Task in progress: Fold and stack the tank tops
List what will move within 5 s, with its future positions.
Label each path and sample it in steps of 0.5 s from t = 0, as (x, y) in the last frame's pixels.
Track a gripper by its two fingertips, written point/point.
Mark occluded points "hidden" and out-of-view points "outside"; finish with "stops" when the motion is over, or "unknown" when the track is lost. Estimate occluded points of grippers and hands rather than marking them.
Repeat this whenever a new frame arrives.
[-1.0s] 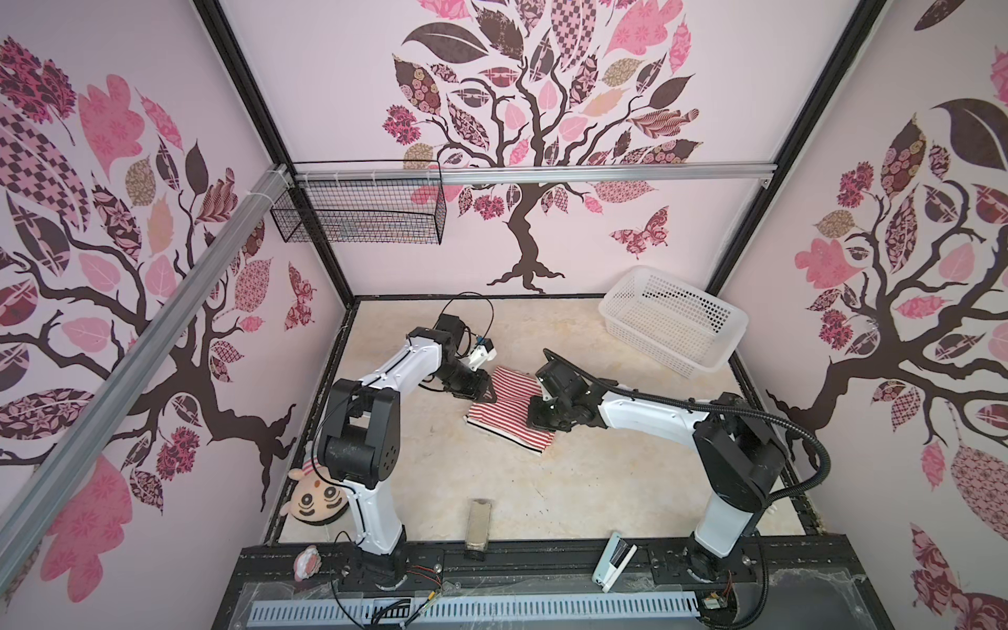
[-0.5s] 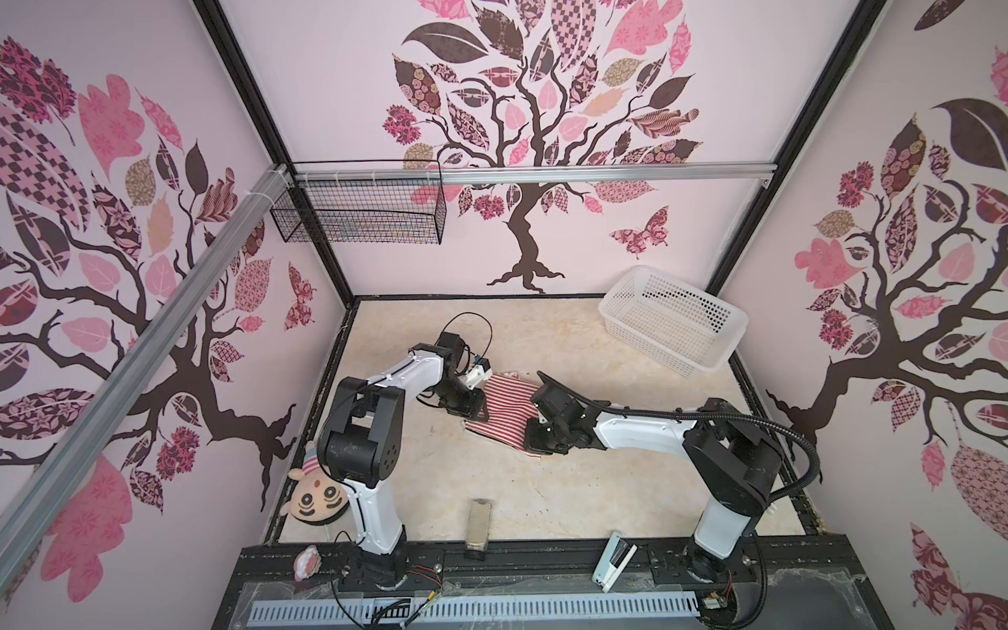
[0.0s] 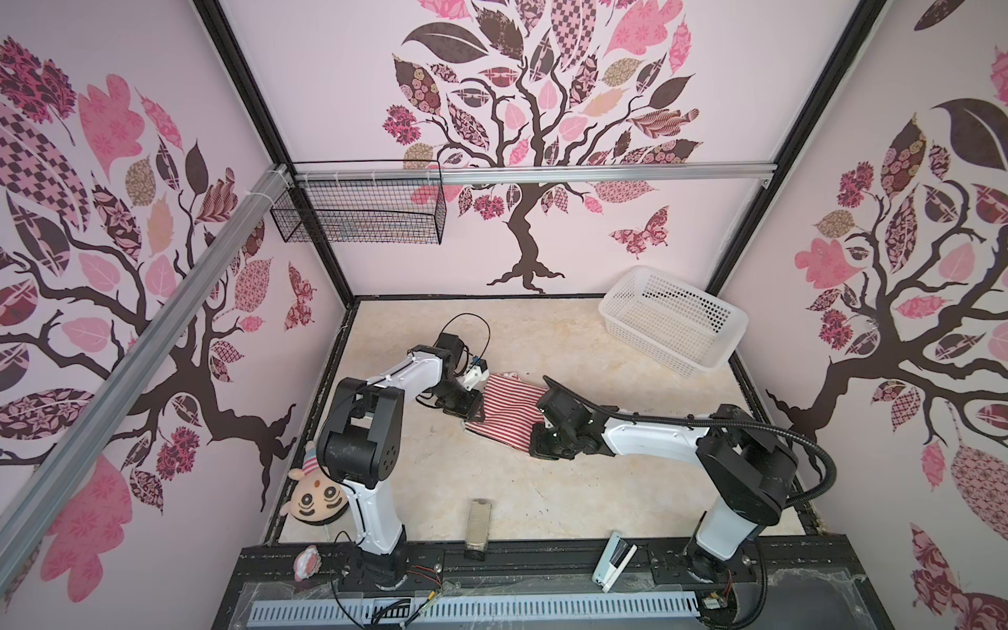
red and white striped tank top: (513, 413) (513, 413) (513, 413) (513, 413) (513, 413) (508, 408) (481, 401) (441, 396) (427, 395) stops
robot's left gripper: (469, 415)/(482, 420) (464, 410)/(479, 415) (467, 418)/(482, 422) (464, 396)/(480, 403) (546, 419)/(557, 435) (553, 426)/(562, 444) (516, 405)/(528, 421) (469, 398)/(483, 411) (462, 389)/(480, 402) (395, 374)/(432, 373) (398, 380)/(434, 380)
robot's right gripper: (529, 450)/(529, 450) (542, 409)/(546, 411) (549, 412)/(556, 413) (573, 422)/(586, 426) (605, 438)/(627, 448) (619, 437)/(644, 451) (615, 436)/(639, 450) (607, 436)/(631, 449) (616, 405)/(641, 419) (663, 367)/(691, 383) (660, 374)/(691, 384)

